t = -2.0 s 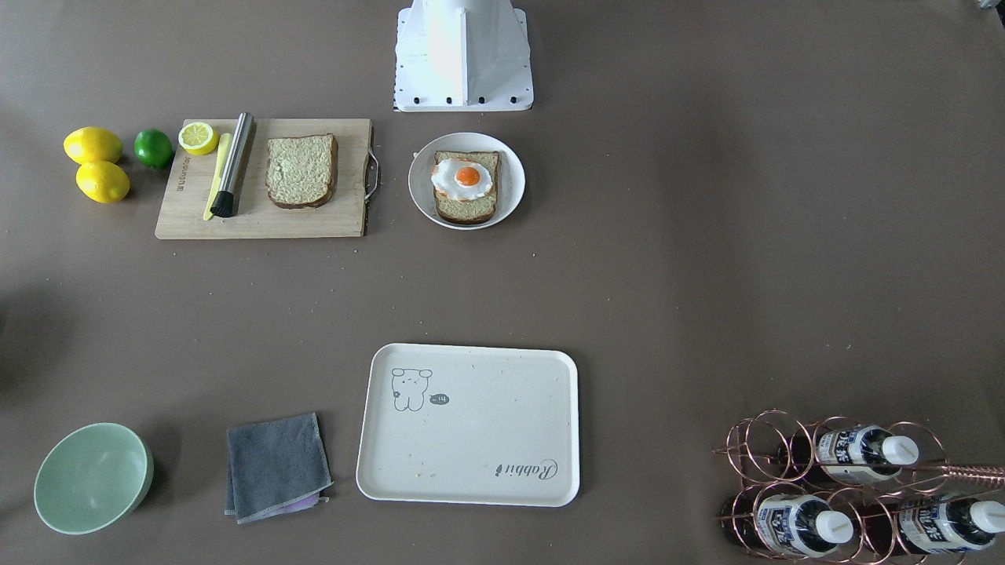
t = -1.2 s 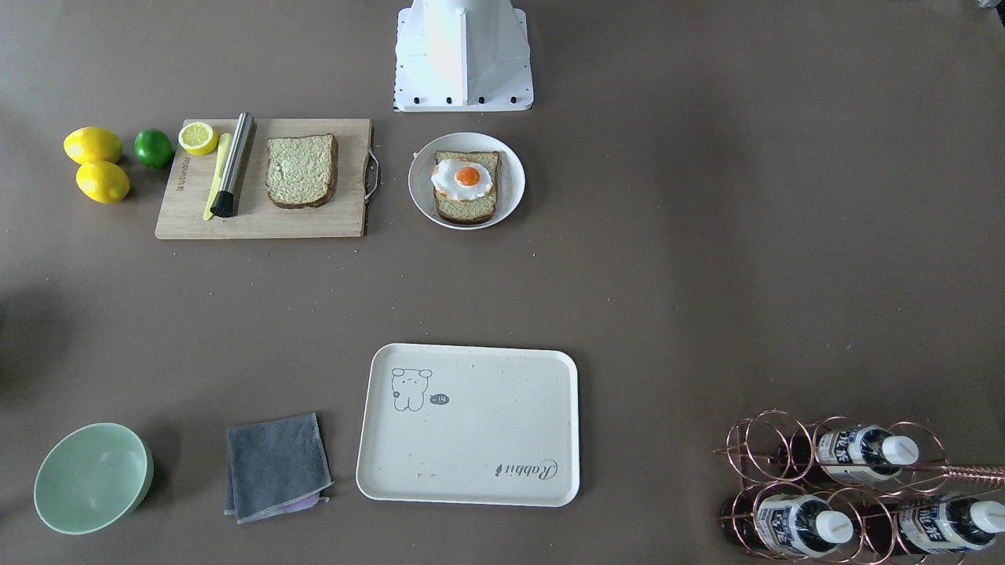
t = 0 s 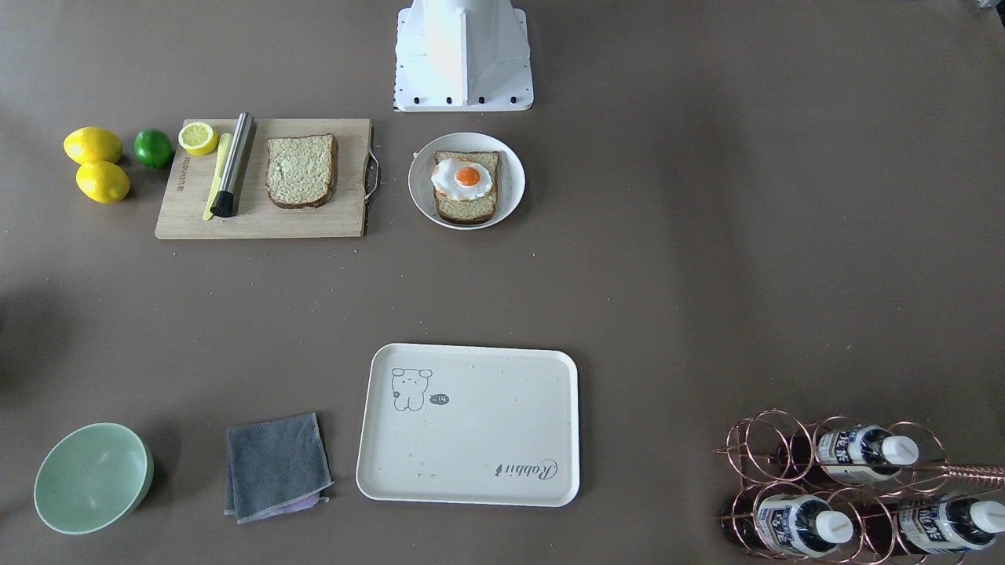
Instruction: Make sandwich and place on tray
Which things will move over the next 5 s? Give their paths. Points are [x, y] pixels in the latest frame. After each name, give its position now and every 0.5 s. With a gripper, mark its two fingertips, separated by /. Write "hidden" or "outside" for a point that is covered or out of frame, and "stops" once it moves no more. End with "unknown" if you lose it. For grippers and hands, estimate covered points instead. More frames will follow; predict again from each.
robot's left gripper: outside outside outside outside outside outside outside outside [1003, 186]/[957, 184] [895, 196]/[853, 197] [814, 200]/[772, 202]
robot's right gripper: outside outside outside outside outside outside outside outside outside [93, 204]/[34, 222] [203, 194]/[148, 208]

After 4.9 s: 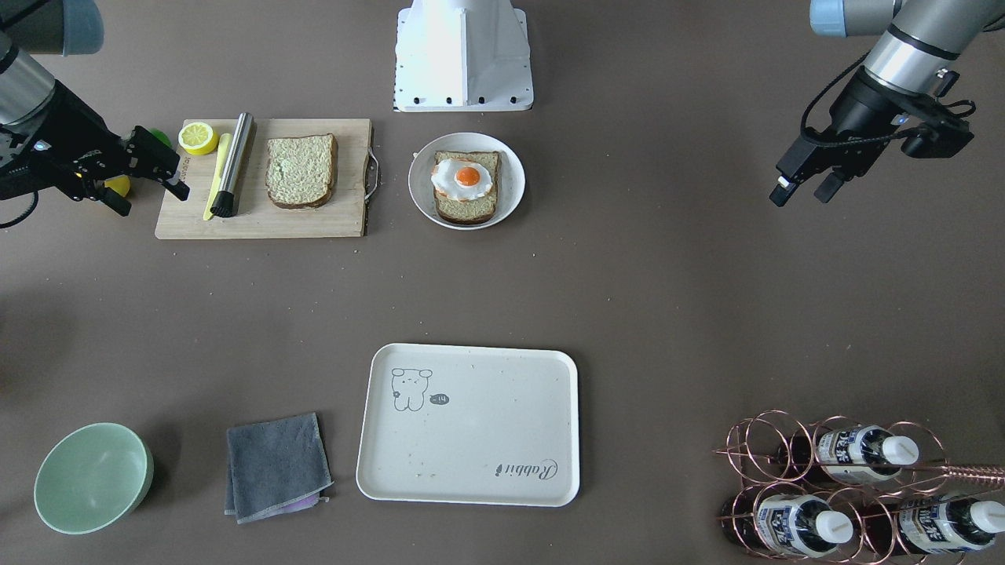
plain bread slice: [301, 169] [301, 169] [301, 169] [301, 169] [301, 169] [301, 169] [304, 169] [320, 164] [337, 160] [363, 159] [404, 165]
robot's right gripper: [185, 196]/[130, 210] [276, 182]/[225, 195] [292, 174]/[246, 186] [289, 176]/[264, 182] [283, 172]/[256, 179] [284, 169]/[257, 176] [284, 171]/[258, 177] [276, 176]/[271, 178] [277, 163]/[272, 165] [362, 157]/[358, 159] [432, 159]/[429, 160]

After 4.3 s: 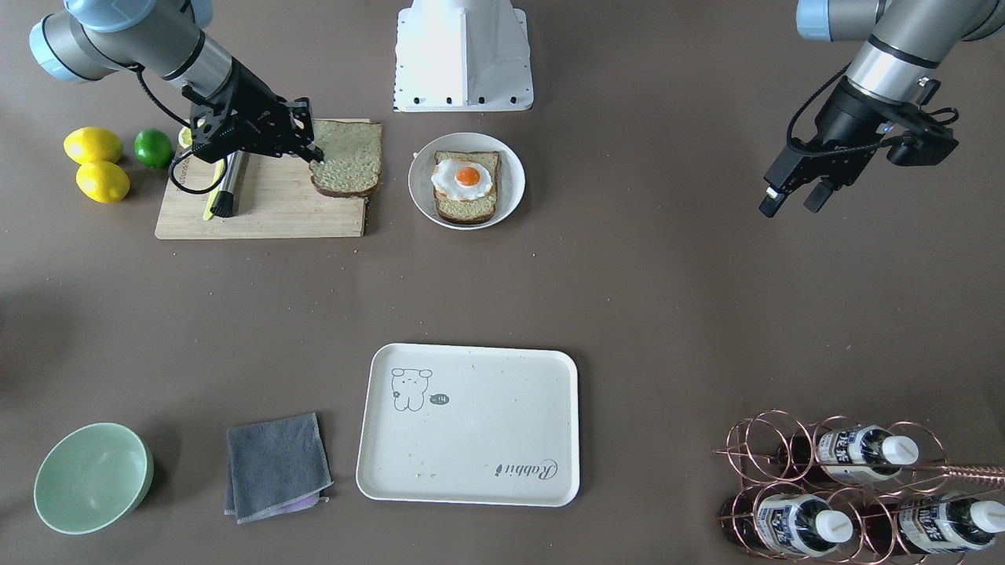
plain bread slice: [347, 157] [388, 163] [429, 169] [470, 175] [475, 177] stops
robot's left gripper: [808, 210]/[766, 214] [814, 215]/[772, 220] [815, 218]/[773, 224] [816, 219]/[774, 225] [814, 219]/[772, 225] [780, 215]/[738, 219] [669, 204]/[629, 205] [606, 196]/[580, 195] [571, 188]/[546, 186] [543, 182]/[519, 179] [534, 186]/[514, 184]
robot's right gripper: [320, 158]/[315, 160] [413, 154]/[410, 156] [444, 173]/[441, 174] [451, 182]/[437, 187] [457, 177]/[414, 195] [429, 167]/[382, 185] [348, 191]/[298, 202] [280, 199]/[231, 208] stops

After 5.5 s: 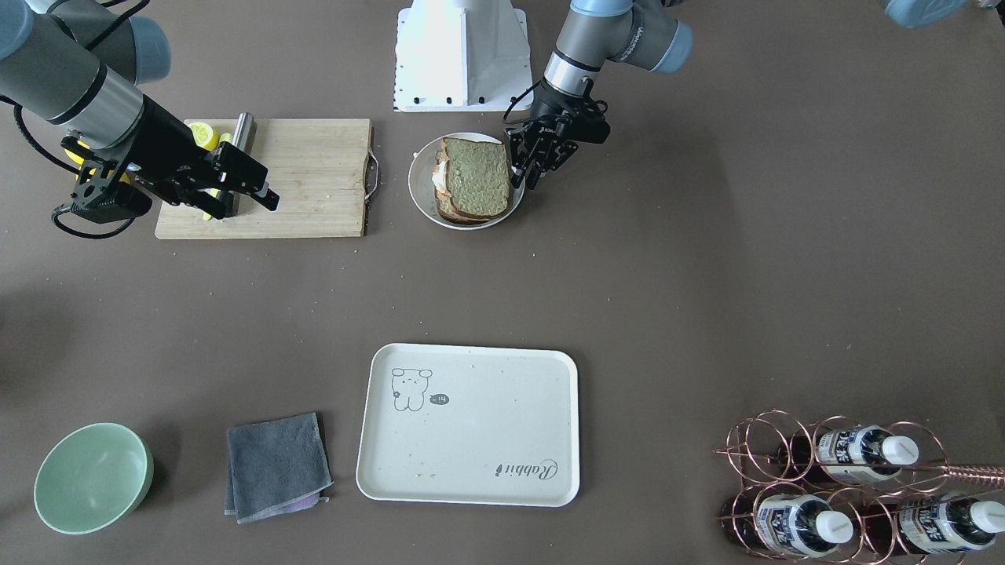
plain bread slice: [477, 177] [476, 189] [475, 206] [473, 229] [472, 253] [472, 306] [473, 372] [474, 422] stops
round white plate: [466, 180] [465, 188] [466, 203] [469, 227] [472, 251] [473, 304] [473, 368] [472, 417] stops
bread slice with fried egg: [465, 185] [463, 194] [463, 211] [465, 236] [467, 261] [468, 312] [469, 376] [469, 425] stops
robot's left gripper: [528, 187]/[514, 186] [524, 190]/[512, 189] [518, 190]/[516, 190] [512, 180]/[510, 180] [535, 218]/[533, 218] [538, 315]/[537, 315] [535, 375]/[533, 376] [527, 382]/[526, 383] [536, 381]/[523, 388] [550, 367]/[531, 377] [581, 305]/[541, 321]

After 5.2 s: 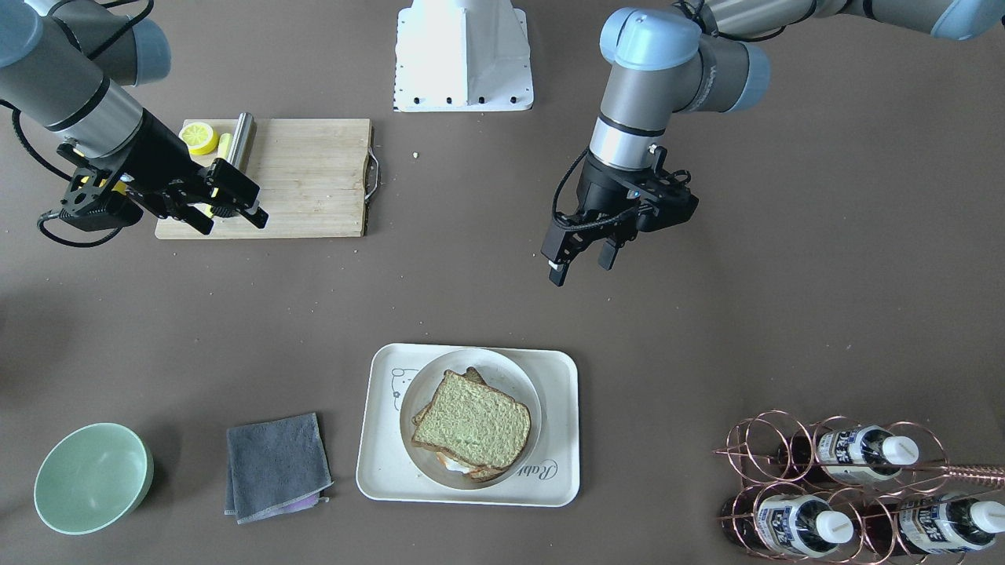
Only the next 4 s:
robot's left gripper: [602, 270]/[557, 284] [668, 227]/[614, 237] [834, 216]/[764, 228] outside/[951, 213] outside outside outside outside outside
robot's right gripper: [263, 224]/[212, 229] [168, 251]/[104, 257] [22, 256]/outside outside outside outside outside outside outside

